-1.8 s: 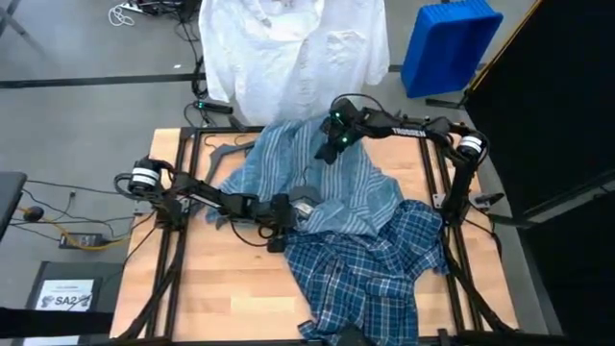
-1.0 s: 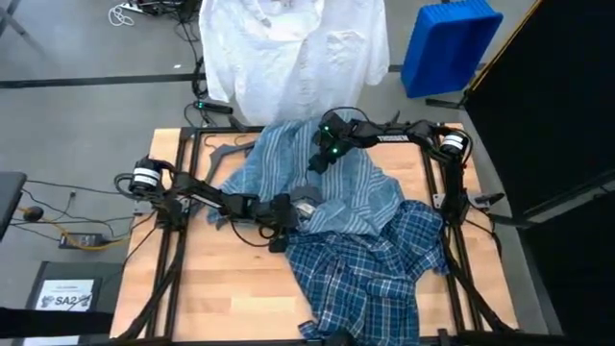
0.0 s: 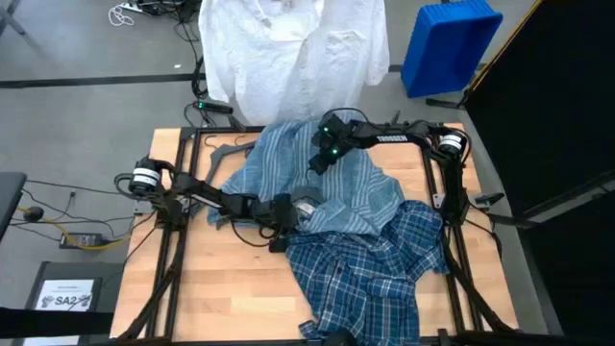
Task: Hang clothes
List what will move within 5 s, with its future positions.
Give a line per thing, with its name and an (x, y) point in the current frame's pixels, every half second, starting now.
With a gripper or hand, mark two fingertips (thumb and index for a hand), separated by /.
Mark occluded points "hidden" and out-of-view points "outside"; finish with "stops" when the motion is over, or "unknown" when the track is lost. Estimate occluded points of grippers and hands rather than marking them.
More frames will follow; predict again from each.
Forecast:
gray clothes hanger: (306, 202) (306, 202) (306, 206) (307, 206) (307, 206) (307, 206) (307, 206) (307, 203) (308, 199) (312, 184) (317, 167)
left gripper: (306, 214)/(306, 217) (306, 214)/(306, 217) (305, 220)/(305, 223) (305, 220)/(304, 224) (304, 218)/(301, 227) (304, 212)/(299, 225) (307, 205)/(299, 217) (310, 201)/(303, 209) (311, 199)/(308, 203) (318, 187)/(316, 191) (321, 176)/(320, 180)
right gripper: (308, 169)/(311, 171) (308, 169)/(311, 171) (309, 171)/(312, 173) (311, 171)/(314, 172) (315, 171)/(318, 173) (318, 171)/(321, 173) (318, 169)/(321, 171) (316, 167)/(319, 169) (314, 165)/(317, 168) (325, 134)/(327, 138) (341, 118)/(343, 122)

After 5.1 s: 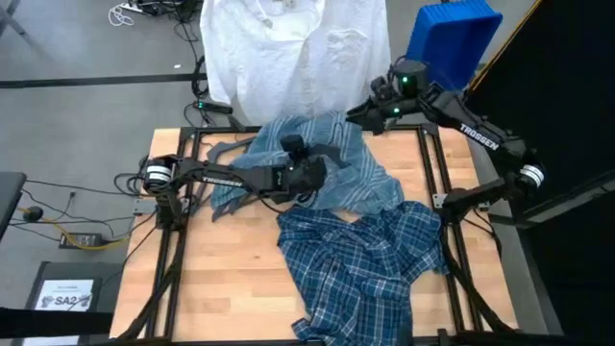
light blue striped shirt: (309, 166) (309, 166) (309, 166) (309, 166) (308, 159) (306, 145) (290, 115) (274, 81) (279, 73) (290, 79) (298, 86)
gray clothes hanger: (318, 163) (318, 164) (320, 165) (321, 163) (319, 147) (313, 115) (294, 66) (275, 21) (275, 15) (279, 23) (285, 26)
left gripper: (321, 174)/(320, 178) (322, 174)/(321, 178) (324, 176)/(323, 180) (325, 174)/(324, 178) (325, 159)/(324, 163) (324, 128)/(323, 132) (307, 85)/(306, 89) (285, 46)/(283, 50) (283, 39)/(281, 43) (283, 44)/(282, 48) (286, 49)/(284, 53)
right gripper: (345, 116)/(346, 120) (334, 121)/(331, 131) (331, 130)/(330, 137) (339, 127)/(342, 134) (354, 113)/(354, 127) (358, 119)/(354, 138) (354, 116)/(348, 134) (349, 107)/(343, 128) (355, 74)/(348, 92) (360, 40)/(355, 54) (353, 48)/(347, 60)
hand on the left: outside outside outside outside outside outside outside (198, 330)/(184, 342) (206, 318)/(170, 328) (231, 322)/(196, 324) (239, 325)/(209, 324)
hand on the right: outside outside outside outside outside outside outside outside outside (403, 339)/(414, 323) (391, 341)/(399, 326)

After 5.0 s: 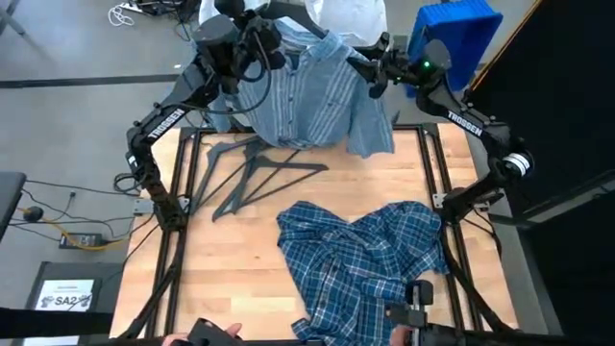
light blue striped shirt: (298, 86) (296, 86) (294, 85) (293, 84) (293, 83) (292, 76) (291, 64) (290, 62) (293, 62) stops
gray clothes hanger: (285, 26) (287, 27) (285, 27) (286, 23) (286, 22) (286, 13) (284, 1) hidden hidden hidden hidden
left gripper: (286, 49)/(284, 53) (288, 51)/(286, 55) (281, 48)/(284, 56) (275, 49)/(287, 62) (279, 57)/(292, 68) (282, 43)/(291, 50) (284, 34)/(288, 38) (287, 34)/(291, 38) (283, 41)/(290, 47) (258, 48)/(272, 63) (247, 73)/(258, 89)
right gripper: (353, 48)/(347, 60) (350, 60)/(346, 63) (346, 59)/(344, 62) (347, 57)/(345, 60) (349, 56)/(347, 59) (352, 46)/(350, 49) (354, 30)/(352, 32) (351, 19)/(349, 22) (352, 18)/(350, 21) (373, 8)/(370, 21) (379, 46)/(379, 62)
hand on the left: (239, 325)/(209, 324) (253, 334)/(216, 332) (247, 338)/(221, 339) outside outside (235, 327)/(208, 332) (233, 322)/(206, 330) (234, 324)/(207, 332) outside outside outside
hand on the right: (391, 341)/(399, 326) (389, 344)/(386, 328) (389, 343)/(385, 327) (389, 343)/(385, 326) (390, 344)/(387, 331) (390, 344)/(390, 331) (387, 336)/(391, 318) (387, 321)/(390, 295) (396, 326)/(399, 294) (426, 341)/(426, 307) (451, 344)/(458, 329)

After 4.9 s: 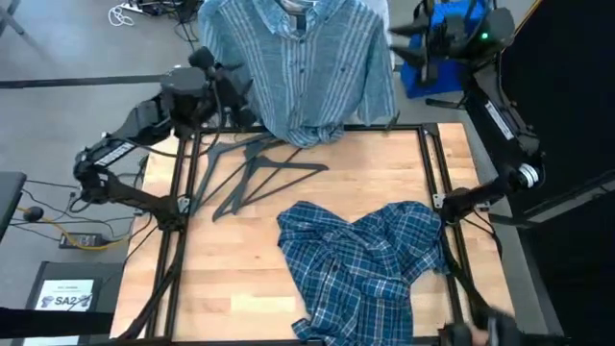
left gripper: (241, 64)/(253, 82) (271, 107)/(278, 120) (266, 94)/(276, 104) (265, 61)/(275, 70) (262, 42)/(273, 51) (270, 64)/(280, 76) (270, 86)/(278, 100) (281, 123)/(286, 134) (284, 123)/(287, 129) (269, 97)/(273, 102) (261, 85)/(266, 91)
right gripper: (388, 30)/(389, 48) (341, 111)/(338, 120) (325, 98)/(324, 102) (336, 57)/(335, 61) (338, 40)/(337, 44) (334, 56)/(333, 60) (336, 85)/(336, 89) (327, 119)/(328, 129) (322, 116)/(324, 126) (333, 99)/(335, 107) (332, 92)/(334, 100)
hand on the left: outside outside (236, 304)/(220, 299) (245, 269)/(236, 253) (252, 248)/(231, 234) (239, 275)/(231, 268) (233, 301)/(223, 292) (240, 327)/(229, 325) (245, 307)/(235, 304) (229, 278)/(219, 268) (225, 279)/(211, 269)
hand on the right: (465, 344)/(469, 327) (397, 344)/(415, 339) (371, 316)/(378, 296) (363, 276)/(382, 262) (364, 266)/(388, 252) (368, 294)/(384, 278) (382, 322)/(394, 296) outside (368, 312)/(376, 296) (366, 299)/(380, 280) (366, 295)/(381, 276)

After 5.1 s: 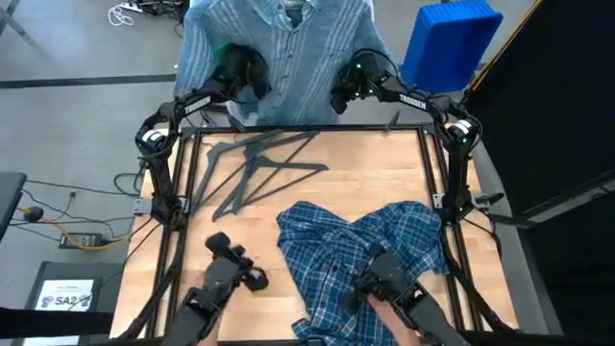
dark blue plaid shirt: (358, 267) (358, 267) (358, 267) (358, 267) (358, 267) (357, 264) (353, 251) (353, 240) stops
left gripper: (259, 83)/(265, 89) (260, 111)/(265, 121) (265, 147)/(264, 161) (272, 178)/(267, 193) (285, 184)/(283, 195) (295, 188)/(296, 197) (296, 186)/(297, 195) (298, 185)/(299, 194) (301, 185)/(302, 194) (316, 187)/(316, 197) (338, 194)/(337, 207)
right gripper: (332, 91)/(333, 99) (332, 106)/(336, 113) (341, 148)/(344, 155) (349, 187)/(351, 192) (357, 210)/(360, 215) (362, 223)/(365, 227) (356, 193)/(358, 197) (356, 155)/(357, 159) (354, 140)/(354, 144) (343, 140)/(343, 145) (352, 131)/(351, 142)
hand on the left: (225, 281)/(210, 271) (223, 335)/(209, 333) outside outside outside outside outside outside outside outside outside
hand on the right: (366, 295)/(381, 276) (394, 341)/(408, 329) outside outside outside outside outside outside outside outside outside

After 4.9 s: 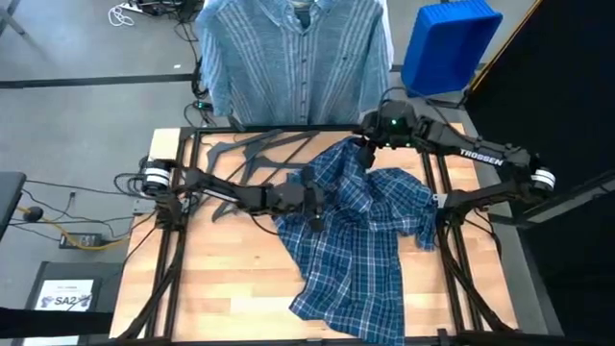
left gripper: (335, 193)/(335, 206) (346, 198)/(345, 211) (357, 204)/(356, 217) (360, 194)/(359, 207) (365, 192)/(365, 199) (363, 190)/(363, 196) (361, 189)/(361, 194) stops
right gripper: (352, 132)/(351, 142) (354, 130)/(353, 141) (357, 128)/(355, 140) (349, 132)/(347, 142) (374, 147)/(371, 157) (372, 164)/(373, 175) (369, 176)/(373, 187) (363, 179)/(367, 190) (356, 181)/(358, 191) (361, 185)/(364, 193) (367, 190)/(370, 196)

